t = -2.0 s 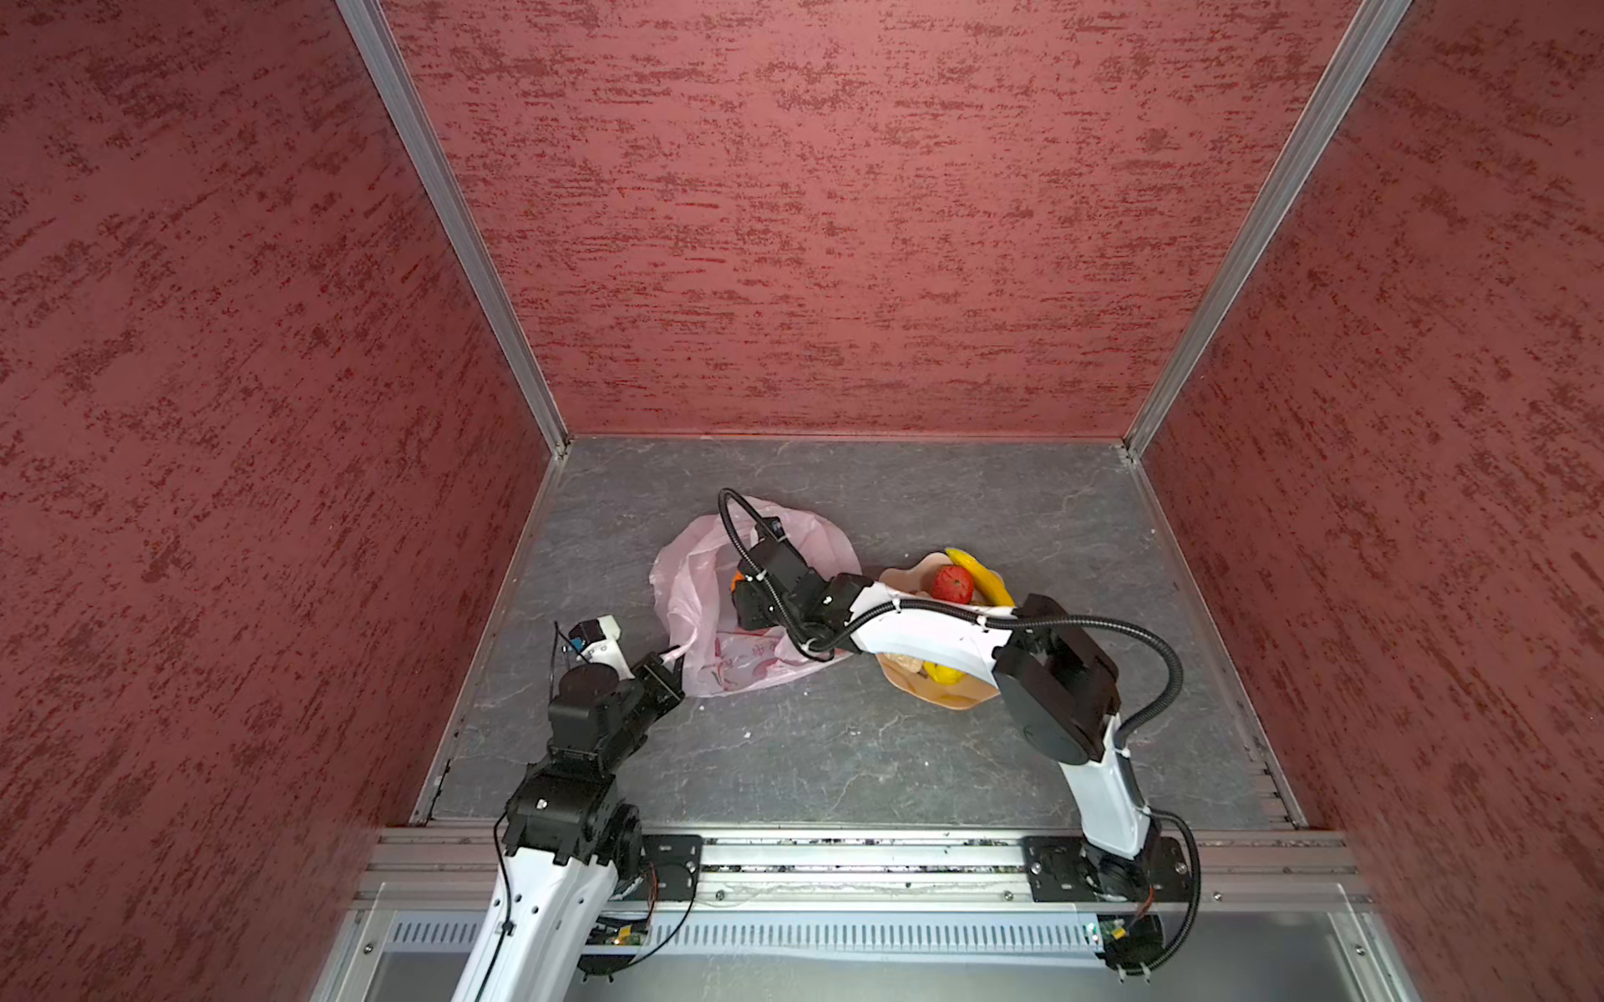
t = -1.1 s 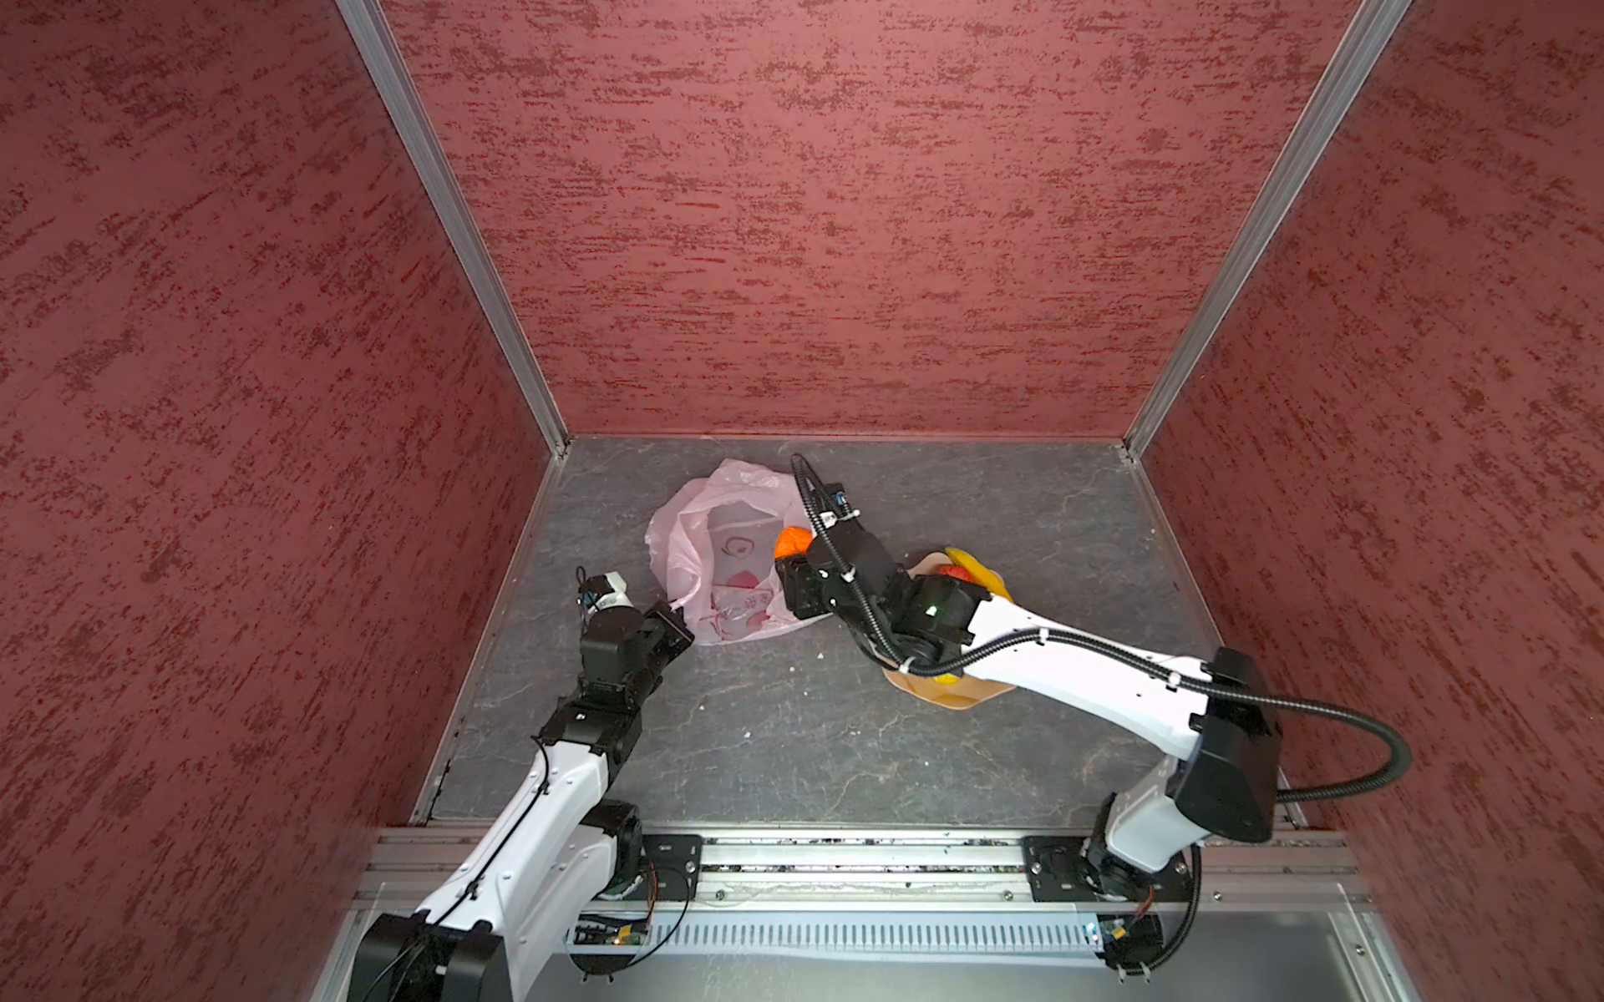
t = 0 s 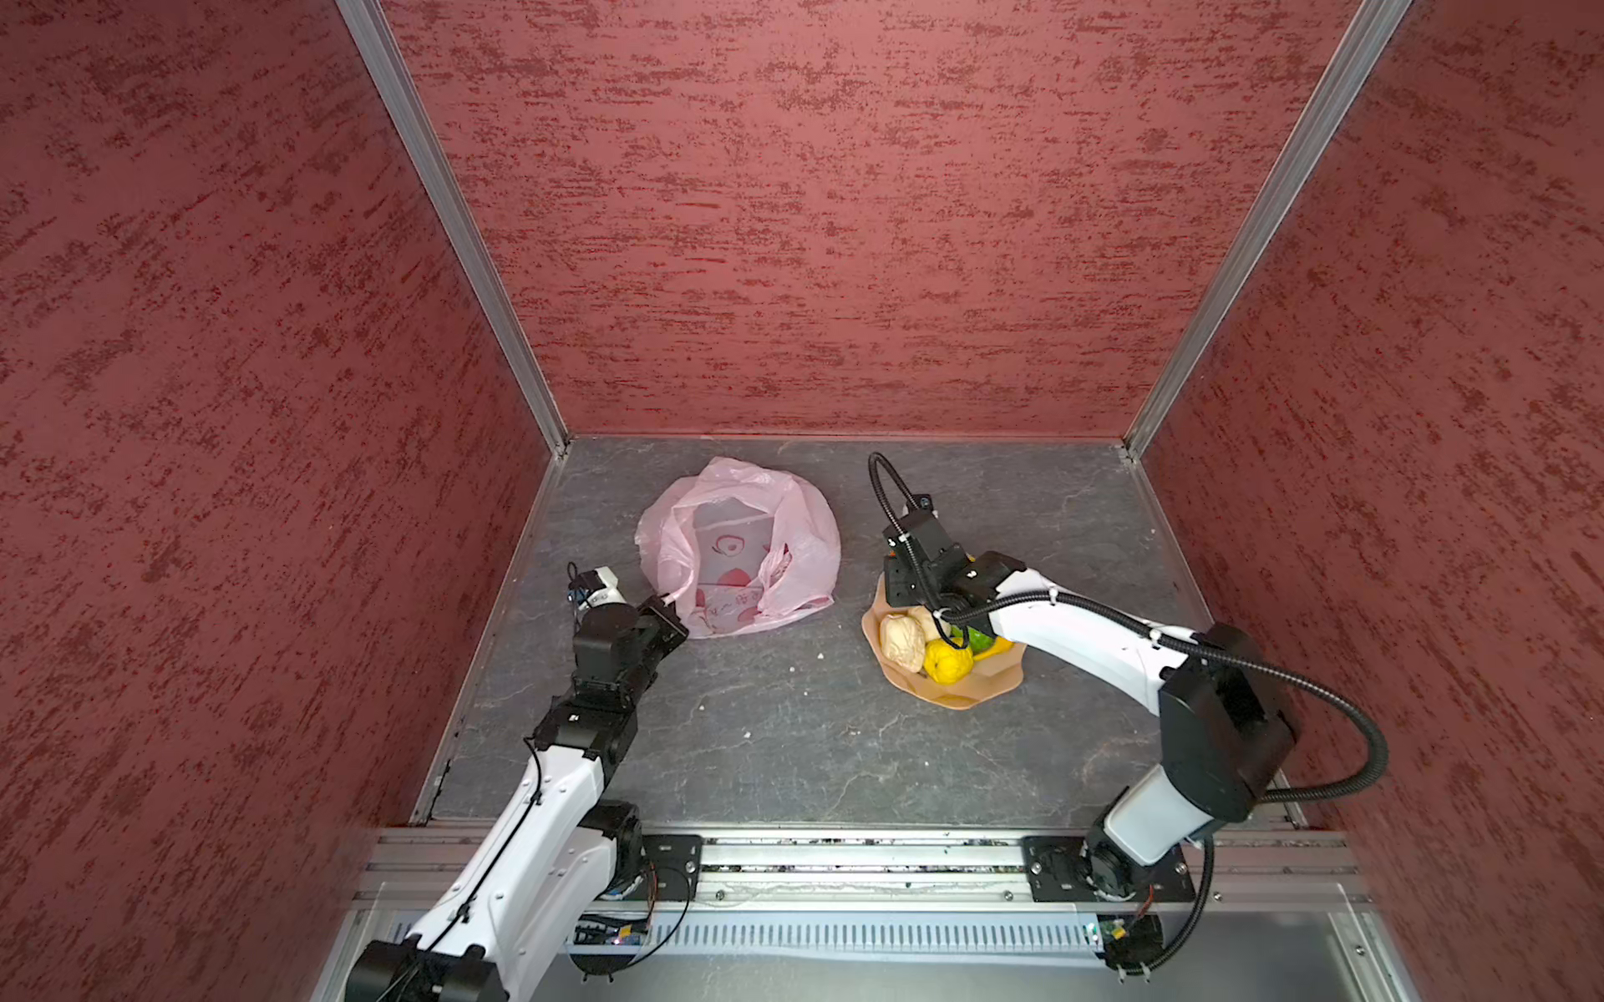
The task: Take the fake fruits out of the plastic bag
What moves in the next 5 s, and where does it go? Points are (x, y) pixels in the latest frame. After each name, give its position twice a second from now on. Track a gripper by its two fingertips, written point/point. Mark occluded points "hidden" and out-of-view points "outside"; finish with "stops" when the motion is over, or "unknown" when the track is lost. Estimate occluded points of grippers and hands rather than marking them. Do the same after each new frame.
pink plastic bag: (737, 546) (737, 546) (737, 546) (737, 546) (738, 546) (742, 544) (759, 509) (777, 481) (782, 471) (773, 488) (752, 539)
robot's left gripper: (668, 597)/(669, 596) (669, 597)/(669, 596) (669, 596)/(670, 596) (672, 597)/(672, 597) (673, 595)/(674, 595) (679, 591)/(680, 590) (698, 546)/(699, 546) (718, 507)/(719, 506) (708, 511)/(739, 492) (679, 527)/(727, 500) (634, 571)/(689, 542)
robot's right gripper: (891, 573)/(924, 569) (890, 581)/(921, 577) (889, 585)/(920, 582) (891, 589)/(922, 587) (887, 590)/(928, 587) (894, 564)/(941, 564) (943, 555)/(993, 561) (1011, 551)/(1062, 566) (1036, 546)/(1087, 565) (1030, 540)/(1087, 562) (1022, 531)/(1078, 552)

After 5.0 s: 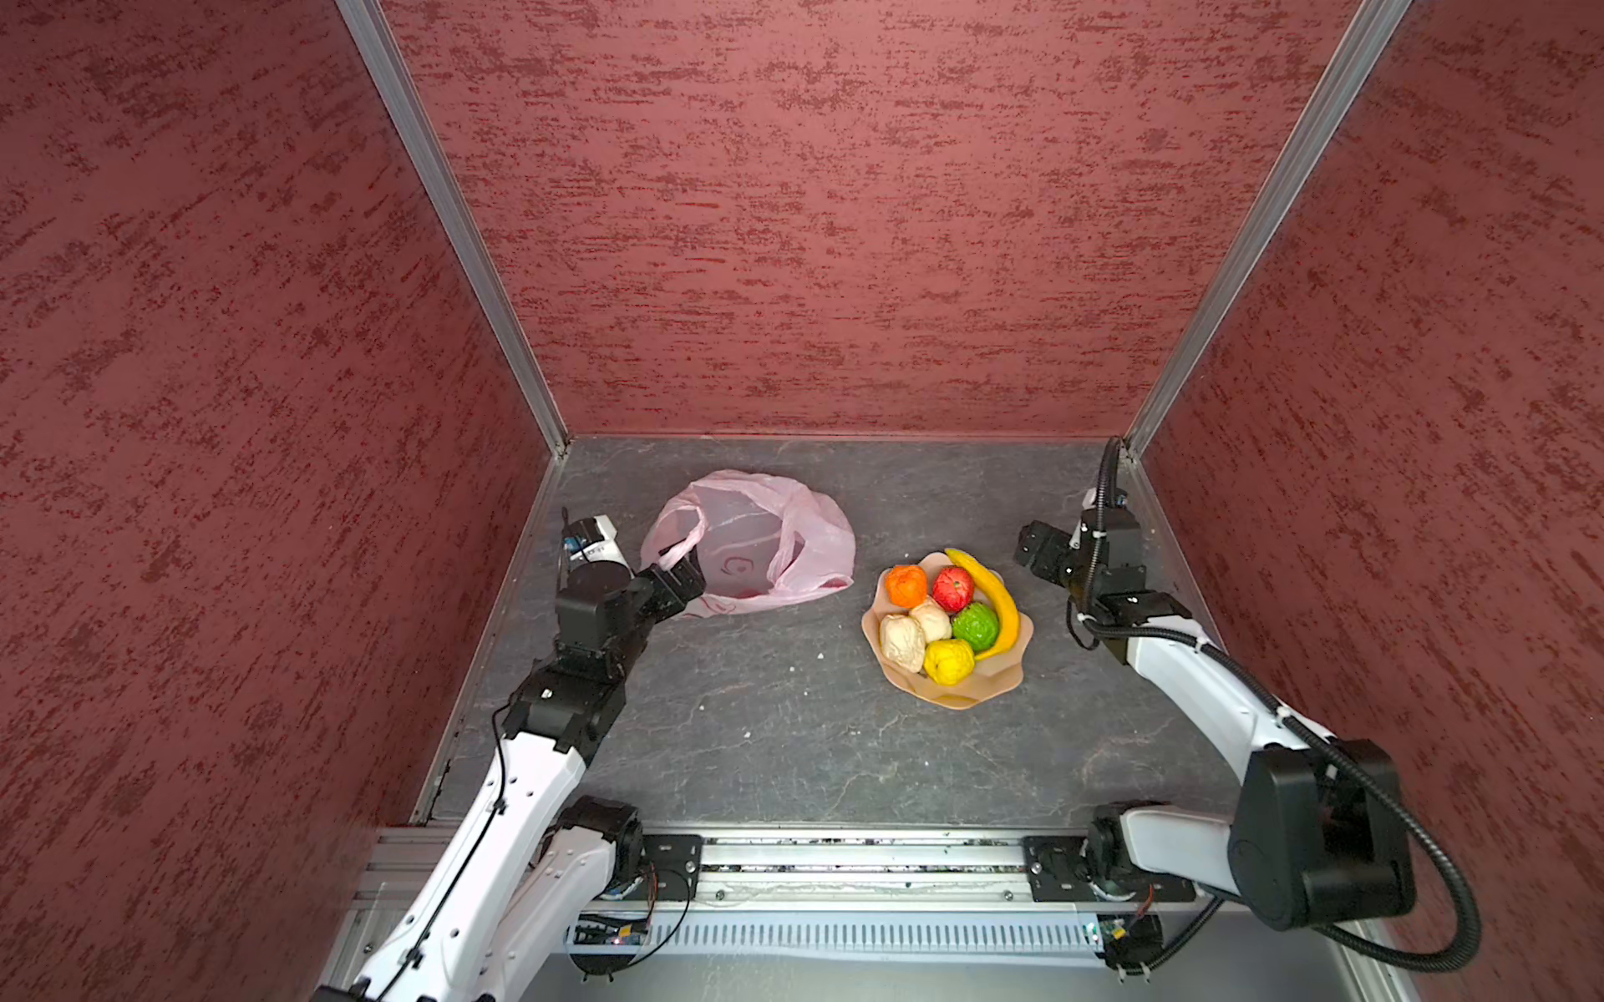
pink plastic bag: (752, 539) (740, 564) (759, 542) (787, 506) stops
robot's left gripper: (634, 571)/(689, 543) (622, 596)/(677, 563) (667, 561)/(717, 533) (685, 544)/(738, 523) (707, 550)/(761, 537) (718, 539)/(777, 538) (703, 531)/(763, 544) (693, 525)/(748, 550) (722, 529)/(780, 554) (695, 540)/(758, 546) (598, 569)/(661, 548)
robot's right gripper: (1022, 531)/(1078, 552) (1019, 542)/(1075, 559) (1015, 535)/(1071, 550) (1012, 531)/(1067, 547) (1007, 520)/(1061, 536) (1009, 520)/(1063, 535) (968, 526)/(1009, 531) (919, 528)/(962, 528) (918, 528)/(963, 527) (941, 521)/(993, 521) (1050, 555)/(1114, 571)

